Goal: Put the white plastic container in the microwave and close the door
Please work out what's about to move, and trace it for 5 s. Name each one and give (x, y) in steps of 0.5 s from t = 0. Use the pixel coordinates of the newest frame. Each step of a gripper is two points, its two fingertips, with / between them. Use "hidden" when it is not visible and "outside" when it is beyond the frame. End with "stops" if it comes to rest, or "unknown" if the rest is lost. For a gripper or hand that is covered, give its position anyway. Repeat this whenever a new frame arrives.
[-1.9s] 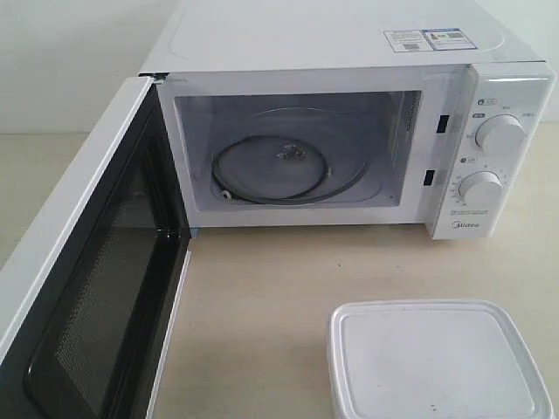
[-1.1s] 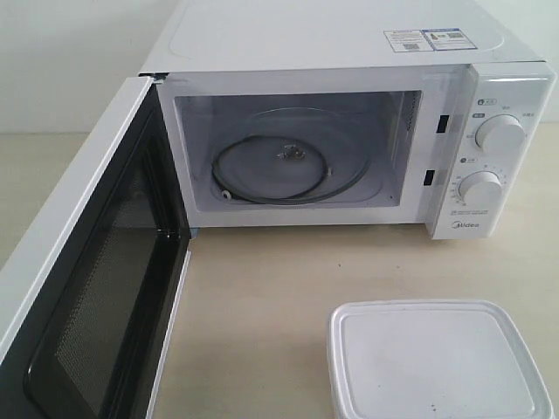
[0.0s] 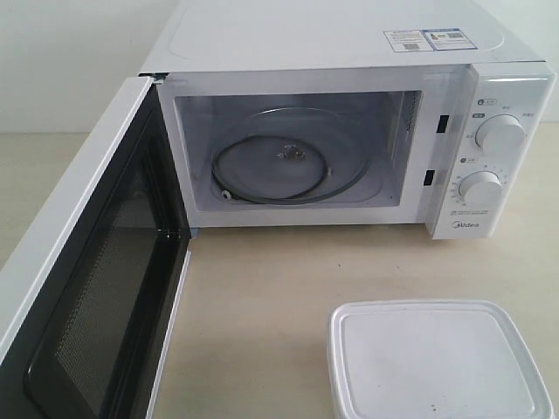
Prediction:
white plastic container: (437, 371) (437, 371) (437, 371) (437, 371) (437, 371) (437, 371) (437, 371) (437, 371) (437, 371) (430, 364) (399, 328)
robot's right gripper: outside outside outside (514, 195)/(514, 195) (509, 189)/(509, 189) outside outside outside outside outside (484, 325)/(484, 325)

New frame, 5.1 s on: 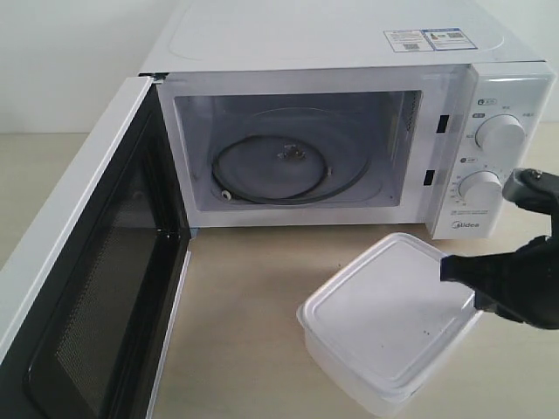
robot's right gripper: (481, 301)/(481, 301) (477, 272)/(478, 272) (430, 366)/(433, 367) (441, 355)/(479, 378) (433, 328)/(466, 356) (447, 319)/(479, 350) (442, 319)/(474, 348) (434, 324)/(467, 352) (435, 323)/(469, 349) (433, 320)/(467, 348) (436, 322)/(471, 349)

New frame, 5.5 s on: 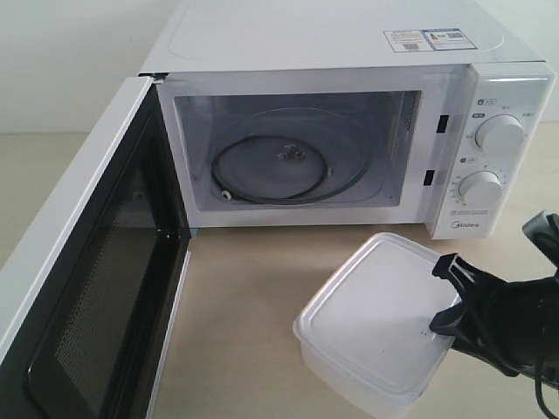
white plastic container: (382, 323) (375, 323) (384, 326) (397, 318) (409, 308) (408, 311) (360, 316) (342, 295) (298, 243) (278, 204) (288, 167)
robot's right gripper: (438, 332)/(455, 347) (433, 332)/(447, 344) (448, 314)/(457, 321) (468, 299)/(475, 304) (482, 277)/(489, 283) (484, 301)/(491, 307) (430, 306)/(437, 312) (411, 296)/(417, 303) (351, 250)/(356, 257) (331, 216)/(335, 223) (321, 178)/(324, 186)

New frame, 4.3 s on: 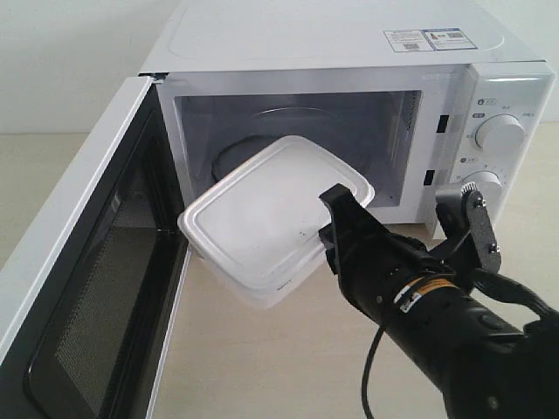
white plastic container: (274, 219) (284, 182) (292, 154) (290, 149) (281, 154) (281, 154) (281, 154) (280, 153) (275, 145) stops
robot's right gripper: (327, 229)/(331, 237) (321, 197)/(324, 205) (330, 168)/(332, 175) (319, 153)/(321, 160) (306, 127)/(317, 153) (287, 168)/(310, 181) (274, 214)/(275, 214) (263, 189)/(264, 189) (272, 171)/(272, 171) (293, 170)/(294, 170) (331, 233)/(331, 233)

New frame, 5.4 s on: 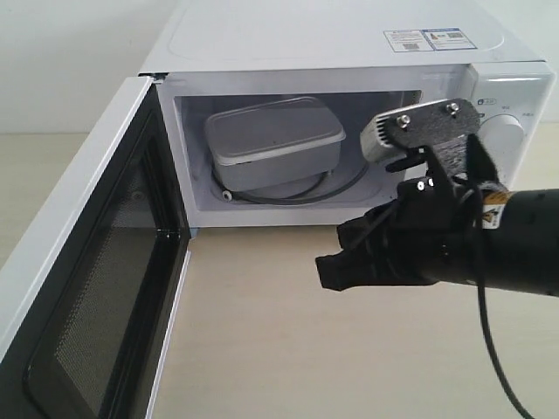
robot's right gripper: (342, 234)/(342, 234) (365, 319)/(366, 319) (396, 395)/(396, 394) (398, 403)/(398, 403) (398, 403)/(398, 403) (396, 399)/(396, 399) (486, 216)/(486, 216) outside outside outside outside

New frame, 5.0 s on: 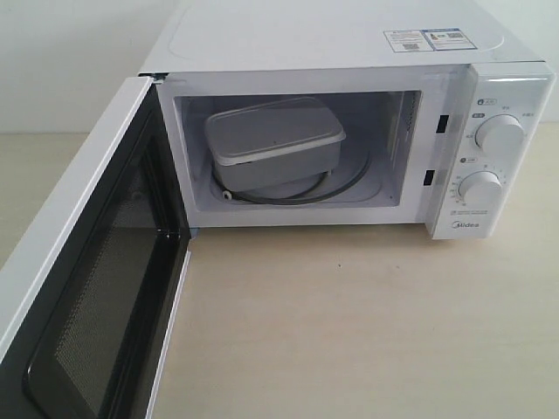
microwave door: (96, 284) (96, 284) (96, 284) (96, 284) (96, 284) (96, 284) (96, 284) (122, 284) (201, 271) (294, 226) (316, 185)
robot's left gripper: outside outside outside outside outside outside outside outside (150, 218)/(151, 221) (257, 167)/(258, 170) (269, 140)/(271, 142)

